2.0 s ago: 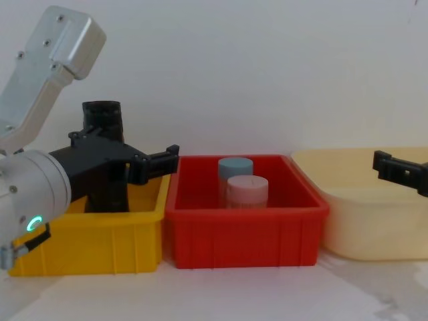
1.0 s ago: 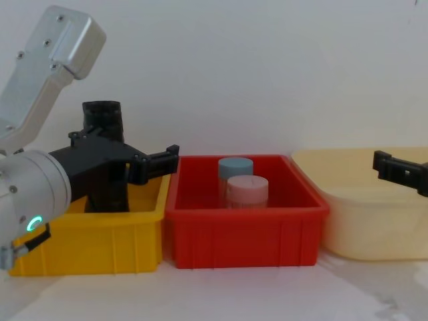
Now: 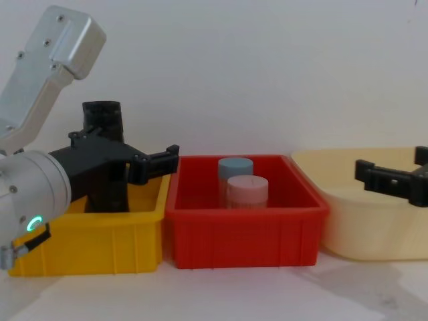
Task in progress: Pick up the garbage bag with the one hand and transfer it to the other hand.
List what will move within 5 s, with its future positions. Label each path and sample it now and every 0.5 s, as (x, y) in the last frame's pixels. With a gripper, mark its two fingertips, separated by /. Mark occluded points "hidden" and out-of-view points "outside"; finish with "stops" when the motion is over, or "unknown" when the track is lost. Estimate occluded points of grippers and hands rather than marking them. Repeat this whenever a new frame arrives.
toothpick jar with pink lid: (247, 212) (247, 212) (247, 212) (247, 212) (247, 212) (247, 212) (248, 210) (250, 207) (268, 187) (313, 138) (356, 110)
robot's right gripper: (359, 168)/(416, 151) (303, 177)/(353, 154) (269, 188)/(311, 162) (254, 184)/(293, 157) (243, 189)/(279, 163) (236, 196)/(271, 170) (234, 200)/(266, 174) (237, 197)/(260, 179) (239, 182)/(263, 164) (278, 107)/(305, 93) (345, 90)/(376, 76)

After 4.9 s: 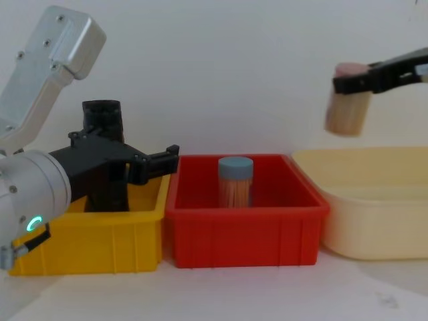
toothpick jar with pink lid: (349, 100) (384, 152) (359, 201) (365, 206) stops
black garbage bag roll: (106, 176) (106, 176) (106, 176) (106, 176) (106, 176) (106, 176) (106, 176) (108, 176) (114, 174) (118, 159) (121, 106)
robot's left gripper: (122, 126)/(178, 147) (122, 126)/(178, 147) (122, 126)/(178, 147) (129, 127)/(184, 149) (102, 137)/(159, 157) (64, 126)/(121, 141) (75, 121)/(128, 132) (104, 133)/(151, 140) (124, 138)/(153, 142) (130, 137)/(150, 140) (131, 74)/(149, 75)
robot's right gripper: (334, 84)/(364, 70) (368, 124)/(401, 107) (372, 144)/(416, 121) (375, 149)/(419, 125) stops

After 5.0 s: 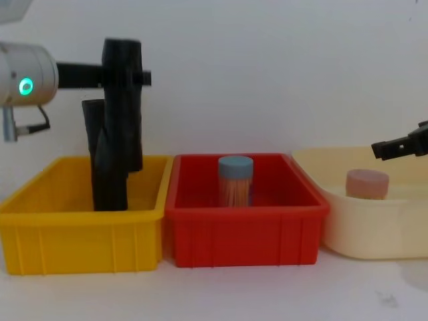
black garbage bag roll: (121, 106) (153, 61) (223, 47) (265, 45) (280, 45) (285, 45) (286, 45) (284, 45) (282, 45) (297, 51) (337, 65)
robot's left gripper: (131, 74)/(149, 75) (161, 21)/(179, 20) (229, 3)/outside (277, 1)/outside (291, 1)/outside (295, 1)/outside (296, 2)/outside (297, 2)/outside (297, 1)/outside (291, 3)/outside (284, 4)/outside
robot's right gripper: (376, 150)/(420, 127) (376, 150)/(420, 127) (376, 150)/(420, 127) (373, 145)/(417, 122) (348, 106)/(390, 84) (305, 86)/(344, 65) (277, 90)/(312, 72) (253, 90)/(286, 73) (249, 87)/(268, 77) (253, 90)/(272, 81) (281, 109)/(301, 99)

